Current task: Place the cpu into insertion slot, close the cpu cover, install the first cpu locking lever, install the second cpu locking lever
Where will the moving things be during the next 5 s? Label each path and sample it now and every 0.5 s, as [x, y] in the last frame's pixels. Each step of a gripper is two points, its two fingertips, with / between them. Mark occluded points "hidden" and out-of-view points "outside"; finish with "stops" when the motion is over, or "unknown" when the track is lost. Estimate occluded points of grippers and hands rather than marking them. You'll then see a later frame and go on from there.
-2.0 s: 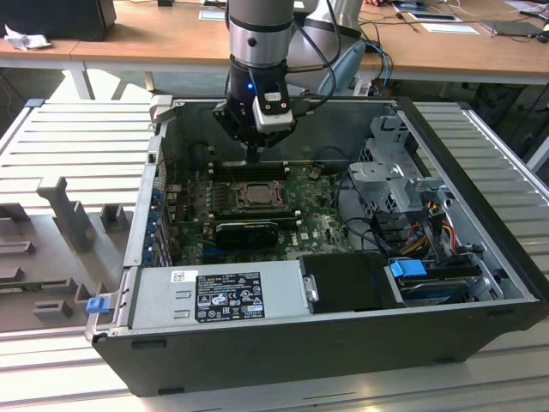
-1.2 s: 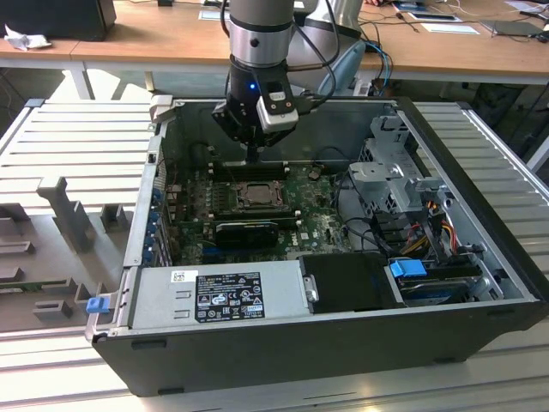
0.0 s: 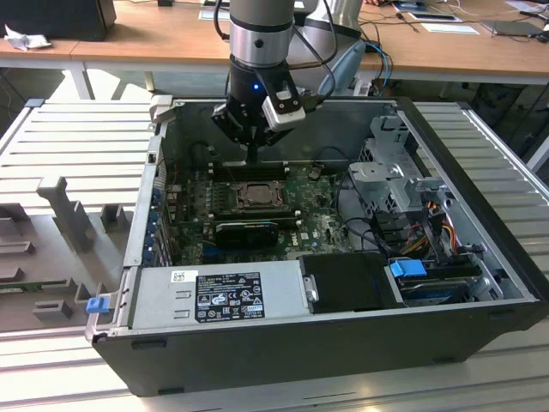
gripper: [252, 163]/[252, 163] [253, 163]/[253, 163] [253, 163]/[253, 163] [253, 163]/[253, 163] [253, 163]/[252, 163] [251, 164]/[251, 164] [250, 164]/[250, 164] [244, 164]/[244, 164] [243, 165]/[243, 165] [240, 165]/[240, 165] [237, 165]/[237, 166]

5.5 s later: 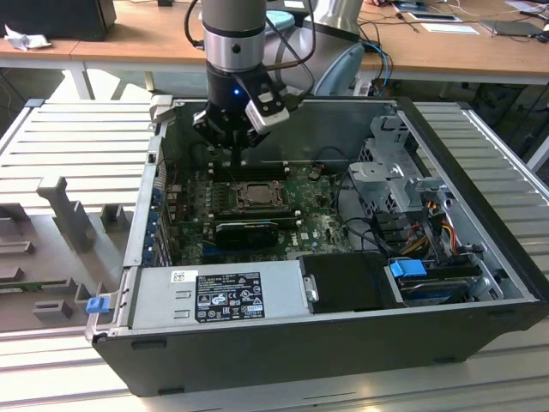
gripper: [236, 166]/[236, 166] [230, 167]/[230, 167] [226, 167]/[226, 167] [222, 167]/[222, 167] [220, 168]/[219, 168] [217, 168]/[217, 168] [214, 167]/[214, 167] [214, 165]/[214, 165] [217, 163]/[216, 163] [222, 163]/[222, 163] [228, 163]/[227, 163]

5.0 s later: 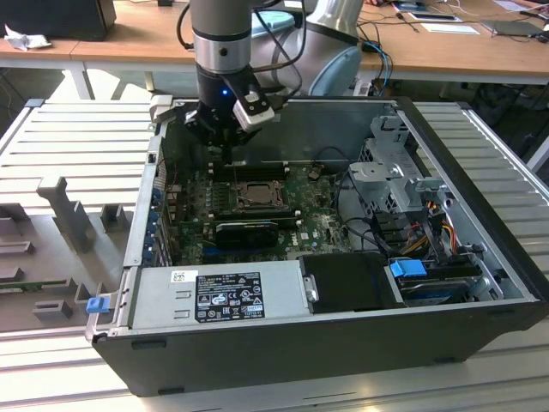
metal cpu locking lever: [235, 173] [241, 172] [254, 174] stops
gripper: [228, 163]/[227, 163] [233, 163]/[232, 163] [240, 163]/[240, 163] [247, 163]/[246, 163] [248, 162]/[248, 162] [250, 163]/[249, 163] [251, 166]/[250, 166] [251, 167]/[250, 167] [252, 168]/[252, 168] [255, 169]/[254, 169] [257, 170]/[257, 170]

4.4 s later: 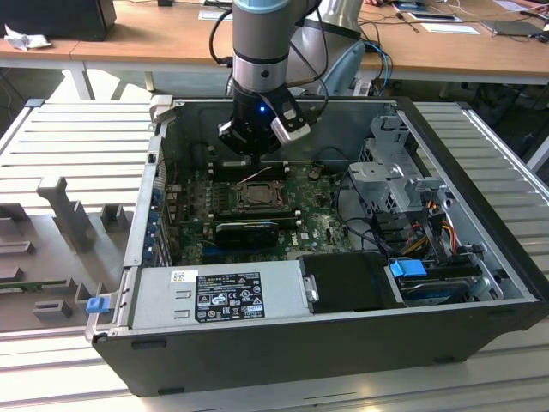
gripper: [254, 169]/[254, 169] [257, 170]/[256, 170] [261, 171]/[261, 171] [263, 173]/[262, 173] [265, 176]/[265, 176] [266, 177]/[265, 177] stops

